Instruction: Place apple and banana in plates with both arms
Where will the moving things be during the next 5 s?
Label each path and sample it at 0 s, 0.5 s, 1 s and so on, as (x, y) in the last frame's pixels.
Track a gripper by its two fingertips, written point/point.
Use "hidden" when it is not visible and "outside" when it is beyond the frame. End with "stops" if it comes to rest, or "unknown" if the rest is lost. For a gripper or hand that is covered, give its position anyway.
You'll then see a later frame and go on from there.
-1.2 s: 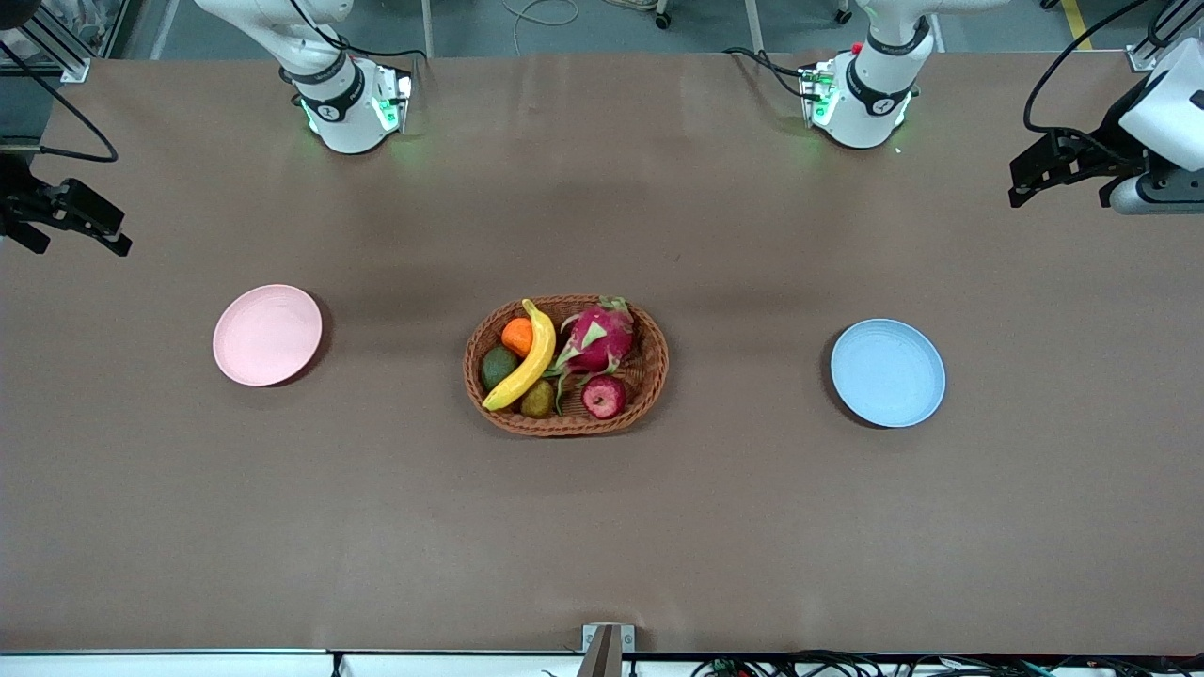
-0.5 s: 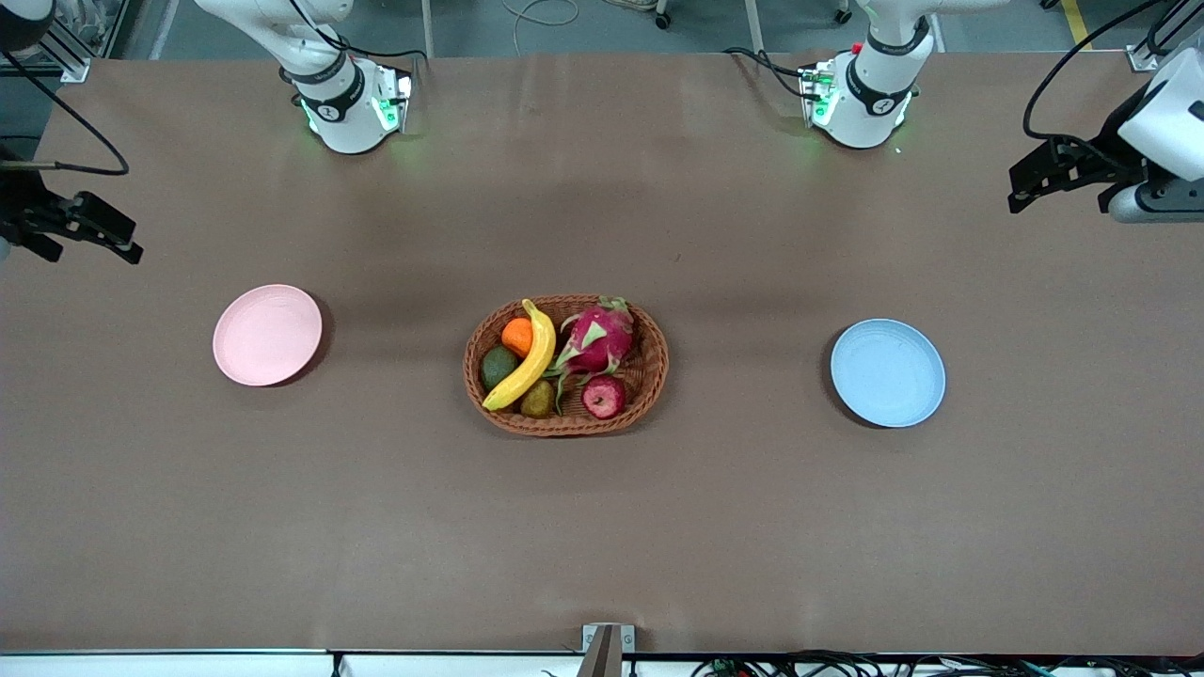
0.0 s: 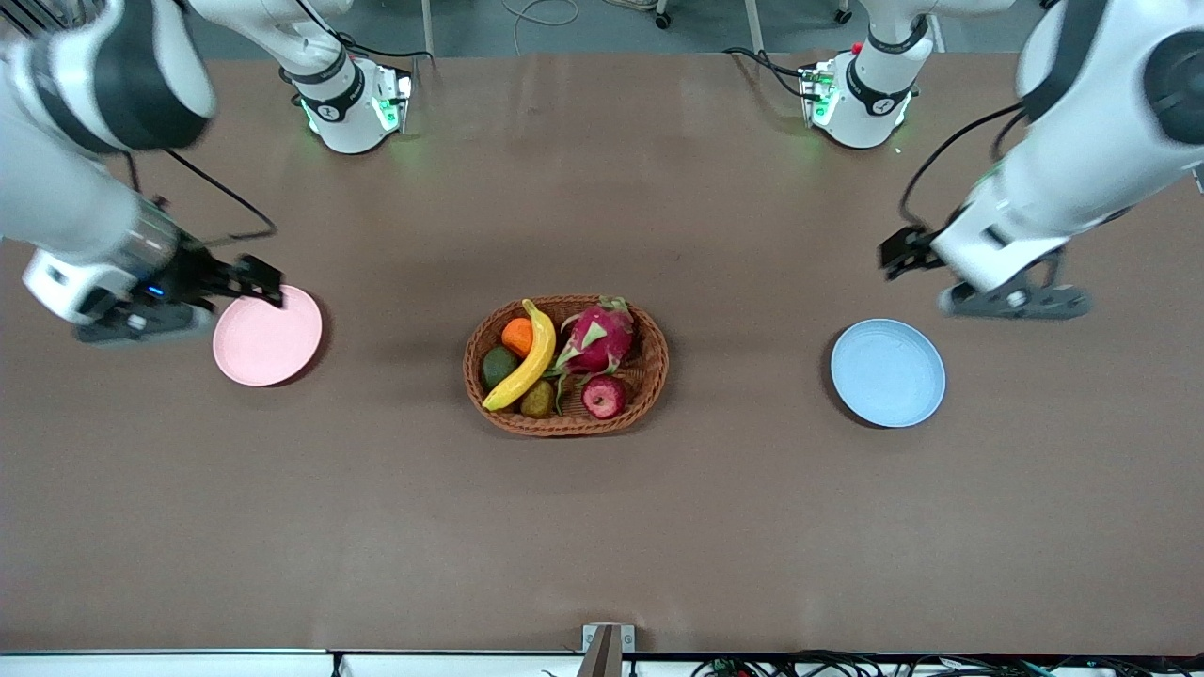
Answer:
yellow banana: (529, 359) (529, 359) (529, 359) (529, 359) (529, 359) (529, 359) (523, 365) (451, 364) (379, 356) (316, 347) (262, 339)
red apple: (604, 397) (604, 397) (604, 397) (604, 397) (604, 397) (604, 397) (604, 397) (629, 400) (705, 391) (796, 378) (875, 367)
robot's left gripper: (893, 273)/(968, 276) (727, 357)/(790, 349) (634, 402)/(690, 391) (604, 404)/(654, 389) (590, 407)/(637, 392) (582, 402)/(628, 387) (584, 402)/(622, 389) (594, 403)/(635, 389) (734, 405)/(779, 387) (841, 384)/(882, 367) (863, 378)/(902, 362)
robot's right gripper: (215, 312)/(279, 302) (399, 367)/(453, 363) (496, 361)/(538, 373) (507, 364)/(539, 377) (513, 363)/(542, 375) (523, 363)/(543, 371) (521, 367)/(541, 375) (456, 376)/(477, 385) (324, 355)/(346, 360) (239, 342)/(259, 343) (263, 338)/(282, 335)

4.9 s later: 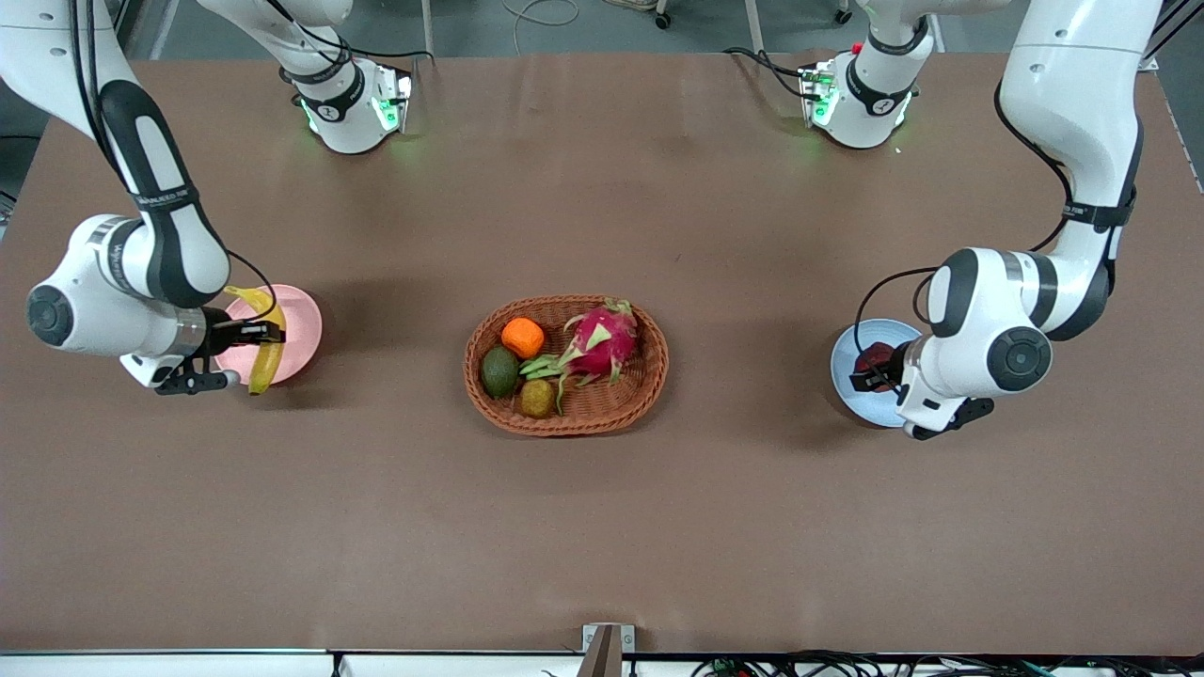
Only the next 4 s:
robot's left gripper: (860, 377)/(899, 360) (877, 384)/(916, 369) (889, 394)/(938, 376) (953, 369)/(1015, 353) (1024, 304)/(1102, 297) (1020, 213)/(1101, 206) (991, 196)/(1073, 193) (994, 196)/(1075, 193) (1001, 196)/(1083, 193)
robot's right gripper: (261, 339)/(280, 336) (252, 336)/(277, 333) (174, 342)/(223, 337) (95, 337)/(154, 338) (34, 344)/(106, 350) (18, 321)/(95, 328) (40, 286)/(113, 291) (55, 260)/(127, 265) (49, 248)/(122, 252)

